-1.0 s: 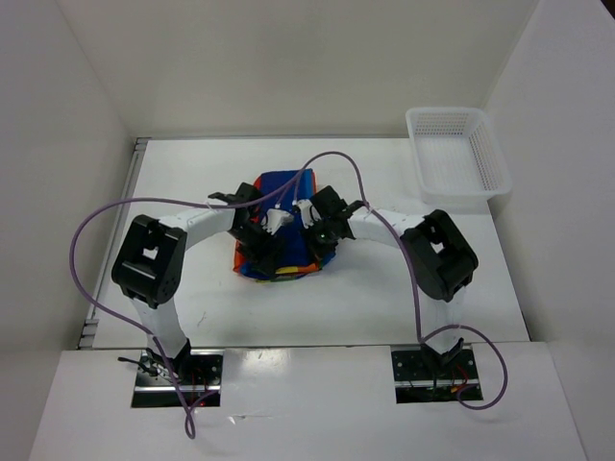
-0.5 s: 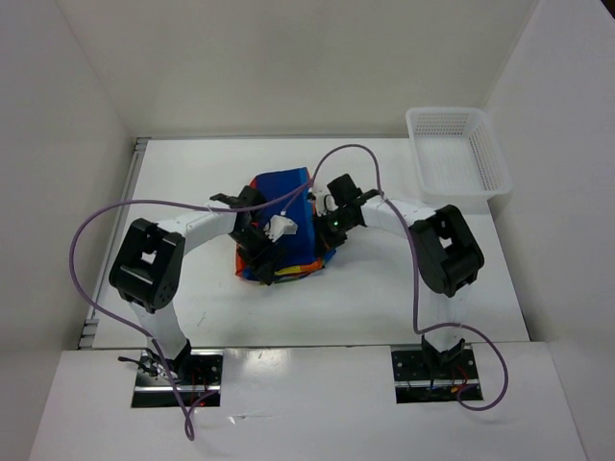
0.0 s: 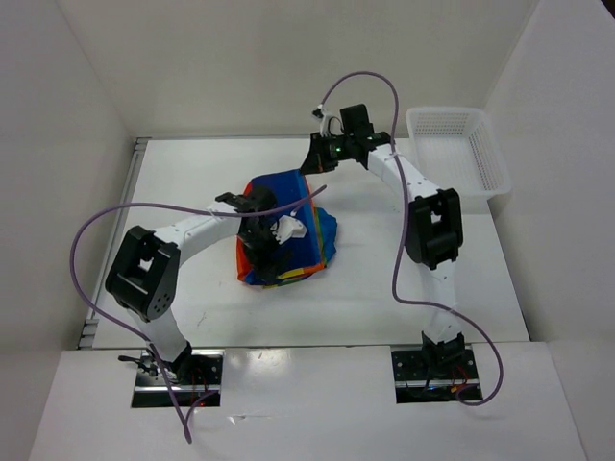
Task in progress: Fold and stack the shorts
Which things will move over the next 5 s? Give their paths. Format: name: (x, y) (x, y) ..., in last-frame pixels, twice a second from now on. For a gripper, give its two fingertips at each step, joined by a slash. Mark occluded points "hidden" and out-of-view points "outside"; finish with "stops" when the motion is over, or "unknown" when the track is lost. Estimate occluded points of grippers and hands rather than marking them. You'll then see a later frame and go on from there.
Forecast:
multicoloured shorts: (283, 230) (283, 231) (283, 231) (283, 231) (283, 231) (285, 230) (286, 230) (286, 230) (294, 231) stops
robot's left gripper: (261, 262)/(273, 283) (251, 237)/(266, 257) (227, 221)/(244, 231) (225, 244)/(241, 249) (233, 213)/(249, 217) (241, 210)/(257, 214) (242, 207)/(260, 211) (238, 182)/(260, 189) (249, 226)/(267, 233) (253, 239)/(271, 248) (243, 178)/(269, 193)
robot's right gripper: (298, 174)/(298, 174) (300, 195)/(300, 195) (307, 174)/(308, 173) (263, 259)/(263, 259) (254, 263)/(254, 263) (251, 265)/(251, 265) (245, 288)/(245, 288) (245, 234)/(245, 234) (306, 240)/(306, 240) (312, 242)/(312, 242) (337, 173)/(343, 168)

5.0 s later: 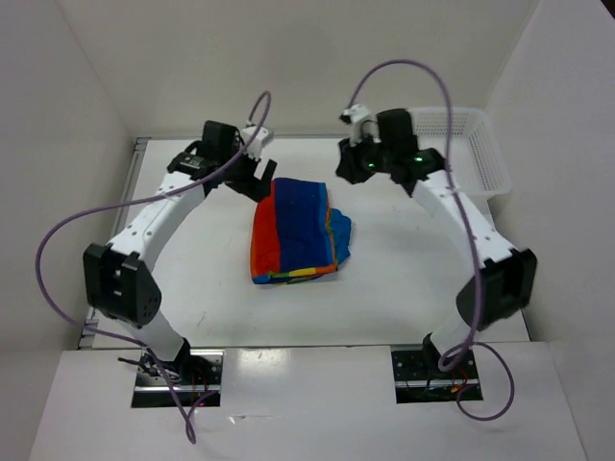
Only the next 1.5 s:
robot's left gripper: (243, 177)/(269, 193) (157, 194)/(191, 197) (129, 229)/(162, 224) (117, 240)/(151, 232)
robot's right gripper: (337, 173)/(344, 168) (441, 202)/(476, 198) (463, 221)/(504, 223) (468, 219)/(510, 228)

